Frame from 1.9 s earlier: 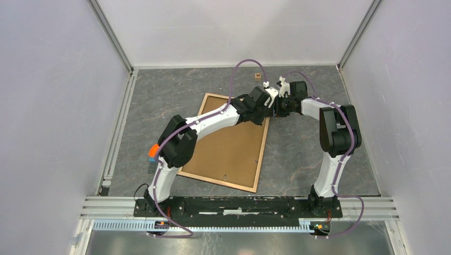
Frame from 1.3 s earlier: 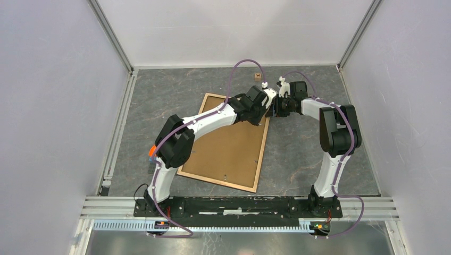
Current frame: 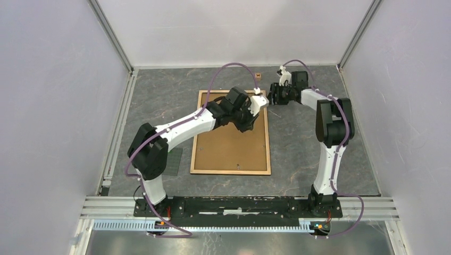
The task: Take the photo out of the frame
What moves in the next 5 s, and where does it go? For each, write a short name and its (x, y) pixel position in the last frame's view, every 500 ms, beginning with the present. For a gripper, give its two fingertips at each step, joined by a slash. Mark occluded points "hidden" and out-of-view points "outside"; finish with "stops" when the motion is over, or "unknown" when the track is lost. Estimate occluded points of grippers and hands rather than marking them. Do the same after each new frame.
orange-handled screwdriver: hidden hidden hidden hidden hidden hidden hidden hidden (244, 126) (245, 123) (241, 104)
robot's left gripper: (251, 126)/(253, 128) (259, 135)/(261, 137) (262, 135)/(263, 138) (264, 139)/(265, 142) (263, 143)/(264, 146) (261, 140)/(261, 143) (260, 140)/(260, 143) (249, 126)/(251, 128) (246, 127)/(248, 128) (242, 119)/(249, 121) (236, 100)/(243, 99)
robot's right gripper: (264, 103)/(271, 103) (265, 125)/(271, 125) (263, 130)/(268, 129) (264, 130)/(268, 129) (264, 130)/(268, 129) (264, 130)/(268, 129) (264, 130)/(269, 129) (270, 114)/(276, 109) (251, 138)/(253, 129) (247, 131)/(247, 131) (239, 115)/(239, 115)

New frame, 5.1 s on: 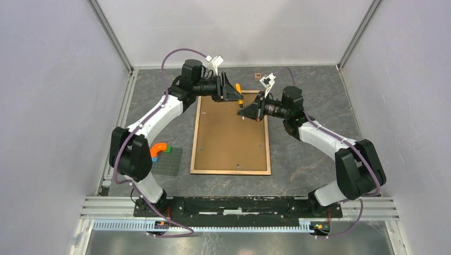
orange-handled screwdriver: (240, 99) (215, 97) (183, 107) (171, 120) (171, 122) (175, 123) stops
robot's left gripper: (238, 99)/(243, 98) (231, 97)/(232, 97) (176, 110)/(179, 110) (169, 121)/(171, 121) (163, 123)/(176, 124) (154, 98)/(172, 102) (189, 106)/(202, 121) (235, 154)/(237, 171) (254, 165)/(254, 178) (254, 174)/(254, 175) (256, 173)/(256, 173)
robot's right gripper: (238, 112)/(238, 112) (239, 113)/(245, 108) (264, 103)/(281, 93) (268, 109)/(285, 98) (269, 111)/(286, 100) (271, 106)/(286, 95) (280, 109)/(295, 101) (278, 132)/(291, 129) (275, 137)/(287, 137) (272, 142)/(281, 143) (269, 140)/(275, 144)

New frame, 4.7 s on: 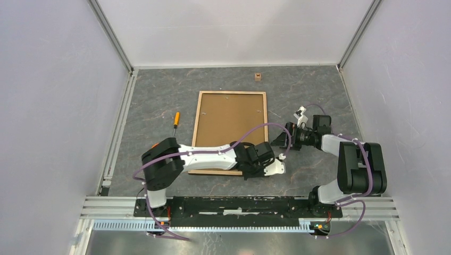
picture frame: (230, 133) (232, 135) (232, 136) (235, 135) (241, 134) (254, 125) (269, 101) (277, 100) (256, 124) (256, 137) (254, 139)
landscape photo: hidden hidden hidden hidden hidden hidden hidden hidden (255, 124) (254, 137) (252, 139)
brown backing board: (230, 133) (232, 135) (232, 136) (235, 135) (241, 134) (254, 125) (268, 101) (279, 97) hidden (256, 139) (254, 139)
robot's left gripper: (253, 175)/(253, 175) (256, 175)/(256, 175) (256, 177)/(256, 177) (256, 176)/(256, 176) (259, 155)/(261, 169) (218, 107)/(229, 117) (190, 106)/(203, 109) (174, 102)/(188, 101) (174, 104)/(187, 103) (173, 112)/(187, 110) (175, 114)/(188, 113)
robot's right gripper: (271, 143)/(279, 146) (268, 135)/(272, 142) (258, 134)/(260, 142) (256, 136)/(257, 139) (264, 135)/(265, 137) (278, 125)/(280, 126) (293, 99)/(297, 98) (288, 100)/(291, 96) (269, 137)/(270, 133) (266, 155)/(266, 152) (265, 157)/(265, 154)

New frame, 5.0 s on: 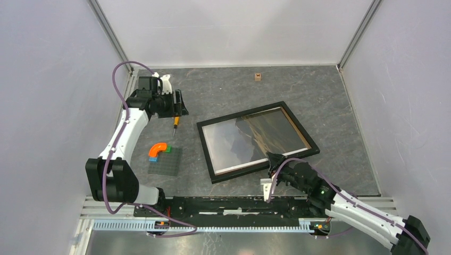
robot's left gripper: (175, 114)/(188, 113) (174, 114)/(187, 113) (172, 115)/(187, 116) (183, 123)/(198, 131) (212, 154)/(217, 175) (225, 160)/(225, 180) (223, 158)/(224, 178) (208, 144)/(213, 162) (198, 126)/(205, 143) (192, 126)/(207, 138) (193, 143)/(209, 140)
robot's right gripper: (265, 158)/(265, 154) (265, 164)/(264, 158) (256, 181)/(250, 162) (244, 164)/(241, 142) (245, 104)/(251, 91) (249, 106)/(257, 98) (254, 110)/(261, 103) (267, 120)/(274, 112) (278, 133)/(285, 125) (282, 128)/(290, 124) (268, 120)/(276, 114)

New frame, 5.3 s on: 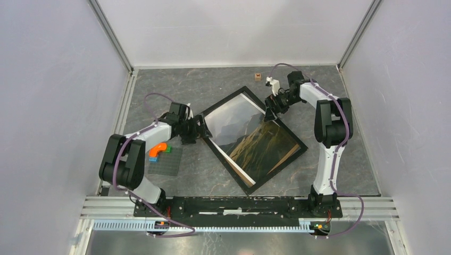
picture frame: (249, 139) (242, 137) (239, 139) (237, 139) (237, 139) (236, 139) (234, 139) (234, 138) (234, 137) (236, 132) (237, 132)
landscape photo: (249, 137) (245, 135) (242, 137) (240, 138) (238, 138) (237, 139) stops
brown backing board: (249, 139) (243, 138) (240, 139) (238, 140) (237, 140) (236, 140) (234, 140) stops
robot's left gripper: (196, 141)/(211, 136) (200, 120)/(214, 115) (197, 122)/(212, 117) (190, 150)/(205, 142) (199, 144)/(213, 136) (193, 143)/(208, 136) (193, 146)/(208, 140) (191, 143)/(207, 137) (195, 143)/(206, 139) (198, 140)/(207, 137) (199, 138)/(209, 135)
robot's right gripper: (264, 121)/(272, 114) (266, 133)/(274, 125) (273, 141)/(281, 138) (273, 161)/(281, 166) (265, 171)/(273, 176) (272, 156)/(283, 154) (264, 152)/(271, 152) (259, 149)/(266, 148) (265, 150)/(269, 149) (267, 140)/(272, 139) (269, 140)/(275, 139)

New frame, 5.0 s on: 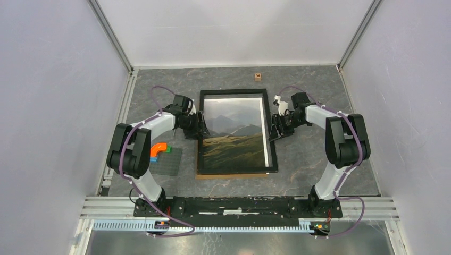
picture frame: (237, 132) (241, 131) (246, 130) (249, 130) (255, 129) (255, 129) (255, 129) (255, 129) (255, 128) stops
robot's left gripper: (200, 138)/(210, 135) (205, 139)/(216, 137) (211, 138)/(222, 137) (213, 139)/(224, 138) (221, 137)/(232, 137) (198, 133)/(211, 129) (196, 168)/(208, 161) (200, 170)/(212, 164) (201, 170)/(213, 164) (203, 170)/(214, 164) (205, 165)/(216, 161)
robot's right gripper: (270, 139)/(275, 138) (271, 139)/(279, 138) (275, 139)/(284, 137) (277, 138)/(287, 136) (282, 138)/(293, 135) (284, 135)/(296, 131) (264, 152)/(271, 143) (260, 158)/(267, 149) (260, 157)/(267, 149) (259, 155)/(267, 146) (258, 153)/(266, 145)

